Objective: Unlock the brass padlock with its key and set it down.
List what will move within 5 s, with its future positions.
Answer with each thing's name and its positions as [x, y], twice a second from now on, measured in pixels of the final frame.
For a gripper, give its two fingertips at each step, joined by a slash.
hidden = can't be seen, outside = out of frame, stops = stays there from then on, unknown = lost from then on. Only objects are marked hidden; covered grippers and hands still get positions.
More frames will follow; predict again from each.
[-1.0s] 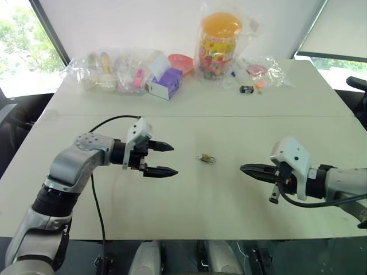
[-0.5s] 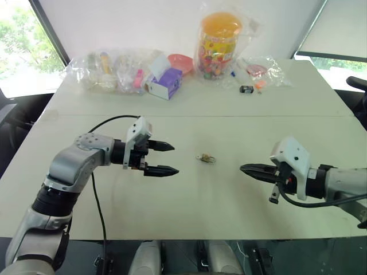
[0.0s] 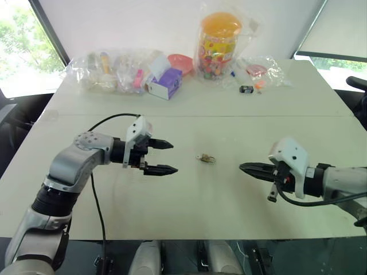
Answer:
brass padlock: [208, 159] [208, 159] [208, 159] [208, 159] [204, 147] [200, 144] [200, 144] [200, 144] [200, 144] [201, 144] [202, 147]
small metal key: [199, 158] [199, 158] [199, 158] [199, 158] [193, 147] [187, 144] [188, 144] [188, 144] [188, 144] [188, 144] [190, 147]
left gripper: [174, 147]/[178, 170] [173, 140]/[179, 163] [175, 141]/[181, 163] [176, 142]/[183, 164] [184, 135]/[190, 155] [188, 136]/[192, 149] [191, 142]/[192, 146] [190, 141]/[192, 147] [189, 142]/[191, 148] [189, 145]/[190, 147] [193, 147]/[193, 148]
right gripper: [239, 166]/[239, 167] [226, 147]/[215, 171] [213, 152]/[207, 168] [206, 154]/[204, 163] [197, 141]/[197, 150] [192, 137]/[193, 148] [192, 138]/[193, 149] [192, 138]/[193, 149] [192, 138]/[193, 149] [193, 138]/[193, 148] [194, 141]/[194, 152]

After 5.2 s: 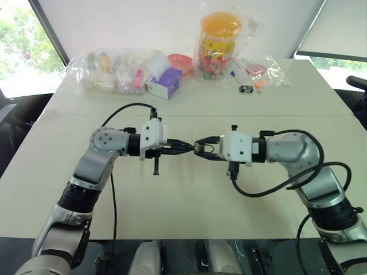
brass padlock: [203, 148] [202, 143] [200, 144] [199, 145] [198, 145] [197, 144] [197, 143] [197, 145] [197, 152] [200, 161] [204, 163]
left gripper: [194, 147]/[194, 149] [193, 142]/[196, 149] [193, 139]/[199, 152] [194, 140]/[200, 149] [193, 142]/[198, 148] [192, 141]/[197, 146] [193, 140]/[198, 146] [193, 140]/[198, 146] [194, 146]/[199, 152] [197, 156]/[201, 160] [200, 158]/[209, 162]
right gripper: [195, 142]/[194, 153] [193, 137]/[194, 148] [192, 139]/[193, 149] [195, 137]/[195, 157] [202, 136]/[201, 163] [209, 138]/[208, 140] [202, 137]/[201, 140] [202, 142]/[202, 144] [211, 159]/[211, 161] [227, 172]/[227, 174] [227, 164]/[226, 166]

